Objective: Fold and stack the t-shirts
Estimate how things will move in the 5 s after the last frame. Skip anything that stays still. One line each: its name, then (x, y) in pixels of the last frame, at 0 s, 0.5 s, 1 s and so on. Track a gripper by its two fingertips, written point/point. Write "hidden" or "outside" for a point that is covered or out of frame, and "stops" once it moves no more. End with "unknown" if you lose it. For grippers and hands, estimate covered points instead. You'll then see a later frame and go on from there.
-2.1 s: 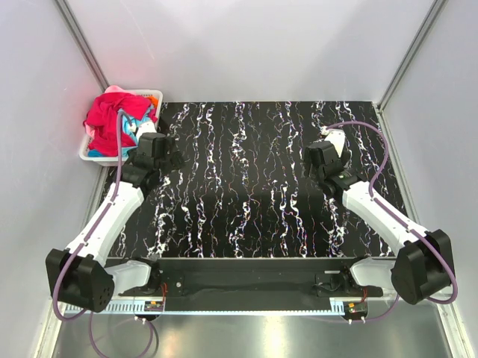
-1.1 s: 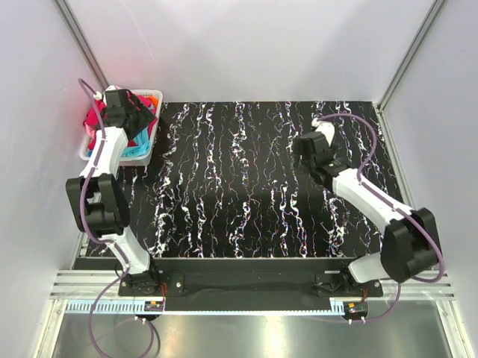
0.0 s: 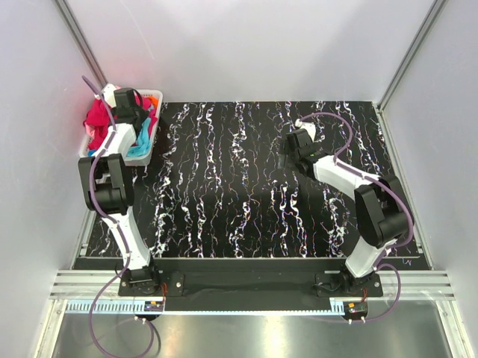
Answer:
red t-shirt: (114, 122) (116, 121) (137, 113) (191, 131) (223, 182) (210, 183) (204, 187) (201, 199) (196, 208) stops
robot's left gripper: (138, 116)/(141, 113) (146, 108)/(146, 108) (186, 75)/(186, 75) (211, 64)/(211, 64) (249, 138)/(249, 138) (204, 108)/(204, 108) (170, 133)/(170, 133) (150, 180)/(156, 174) (158, 185)/(166, 179) stops
robot's right gripper: (283, 163)/(305, 165) (282, 163)/(304, 166) (300, 143)/(323, 149) (331, 136)/(355, 149) (334, 141)/(358, 156) (307, 154)/(332, 163) (270, 176)/(291, 179) (262, 185)/(280, 188) (250, 201)/(260, 201) (245, 212)/(254, 212) (267, 209)/(267, 209)

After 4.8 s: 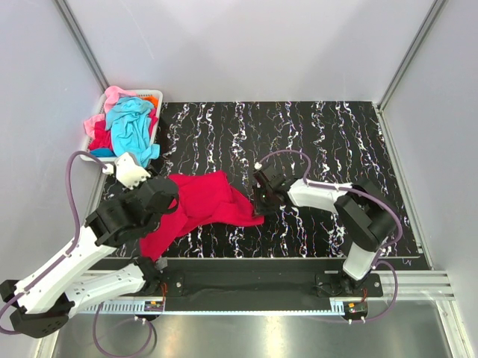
red t-shirt: (196, 208) (196, 208) (196, 208) (196, 208) (197, 208) (216, 206) (242, 203) (290, 171) (312, 170) (314, 173) (311, 179)
robot's left gripper: (158, 186)/(167, 179) (159, 186)/(169, 179) (161, 186)/(171, 179) (161, 186)/(171, 179) (160, 186)/(171, 179) (177, 186)/(188, 181) (225, 205)/(231, 205) (238, 208)/(245, 208) (265, 213)/(275, 213) (279, 190)/(289, 185) (270, 183)/(281, 180)
robot's right gripper: (254, 216)/(254, 216) (274, 202)/(279, 202) (262, 215)/(275, 215) (253, 209)/(263, 210) (262, 208)/(262, 208) (284, 171)/(284, 171) (305, 161)/(305, 161) (318, 103)/(318, 103) (317, 106)/(317, 106) (331, 109)/(331, 109) (329, 119)/(329, 119)

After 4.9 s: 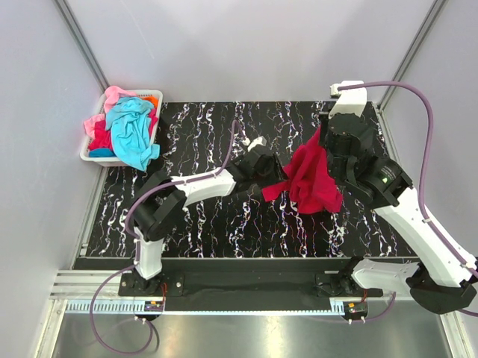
red t-shirt: (311, 179) (311, 180) (311, 181) (305, 180) (284, 175) (271, 171) (281, 179) (279, 202) (273, 216) stops
robot's left gripper: (276, 180)/(287, 176) (271, 184)/(281, 181) (277, 183)/(283, 181) (270, 176)/(270, 176) (218, 135)/(218, 135) (160, 133)/(160, 133) (152, 129)/(152, 129) (188, 182)/(188, 182) (183, 194)/(188, 190) (172, 208)/(178, 201) (178, 221)/(180, 218)
robot's right gripper: (330, 118)/(330, 118) (330, 121)/(330, 121) (329, 124)/(329, 124) (329, 127)/(329, 127) (343, 132)/(343, 132) (377, 115)/(377, 115) (410, 105)/(410, 105) (318, 155)/(318, 155) (309, 167)/(309, 167) stops

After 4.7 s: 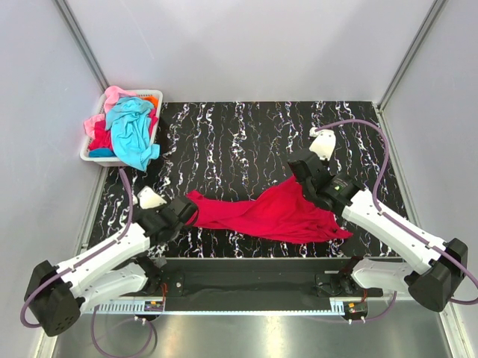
red t-shirt: (273, 216) (273, 216) (273, 216) (273, 216) (271, 216) (271, 207) (272, 185) (267, 166) (259, 151) (265, 142) (274, 145)
robot's left gripper: (175, 220)/(178, 217) (177, 222)/(181, 217) (175, 225)/(181, 218) (176, 224)/(180, 220) (177, 219)/(177, 219) (168, 190)/(168, 190) (152, 134)/(152, 134) (162, 104)/(162, 104) (157, 96)/(157, 96) (158, 91)/(158, 91) (109, 119)/(109, 119)
robot's right gripper: (306, 167)/(306, 167) (305, 168)/(305, 168) (304, 169)/(304, 169) (303, 170)/(303, 170) (303, 170)/(303, 170) (318, 157)/(318, 157) (376, 125)/(376, 125) (371, 109)/(371, 109) (348, 104)/(348, 104) (368, 69)/(368, 69) (403, 102)/(403, 102)

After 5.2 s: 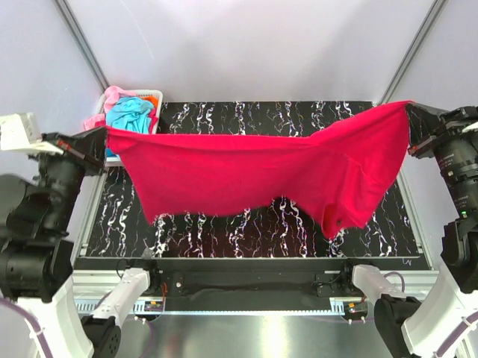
red t-shirt: (267, 169) (263, 186) (262, 189) (262, 187) (262, 187) (262, 187) (262, 187) (262, 186) (266, 182) (269, 185) (266, 192)
robot's left gripper: (103, 123)/(103, 123) (161, 98)/(161, 98) (192, 132)/(193, 132) (172, 112)/(189, 101) (196, 141)/(212, 133) (198, 187)/(214, 180) (195, 199)/(212, 192) (193, 202)/(209, 194) (210, 208)/(226, 201) (216, 210)/(232, 202) (199, 225)/(214, 217)
robot's right gripper: (410, 99)/(410, 99) (364, 82)/(364, 82) (324, 108)/(327, 109) (318, 91)/(332, 95) (290, 151)/(304, 155) (292, 191)/(305, 196) (300, 200)/(312, 205) (300, 192)/(312, 196) (301, 177)/(314, 180) (308, 186)/(321, 189) (315, 191)/(327, 194)

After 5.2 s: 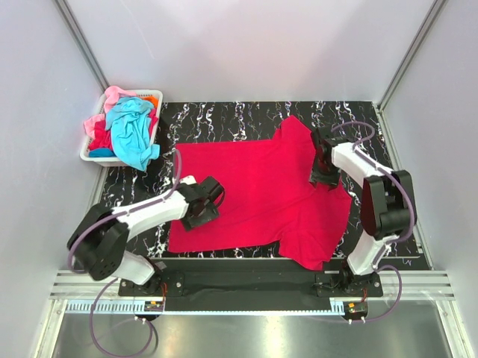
robot's left gripper: (194, 226)/(211, 218) (193, 177)/(208, 167) (188, 145)/(195, 139) (171, 147)/(179, 139) (173, 147)/(181, 139) (177, 144)/(177, 144) (178, 144)/(178, 144) (182, 143)/(182, 143) (184, 142)/(184, 142) stops
robot's right gripper: (316, 186)/(329, 189) (313, 154)/(329, 159) (302, 136)/(318, 142) (294, 133)/(308, 139) (294, 117)/(306, 124) (294, 110)/(306, 117) (290, 117)/(300, 123) (290, 112)/(299, 118) (292, 105)/(302, 109) (291, 109)/(299, 113) (289, 113)/(297, 117)

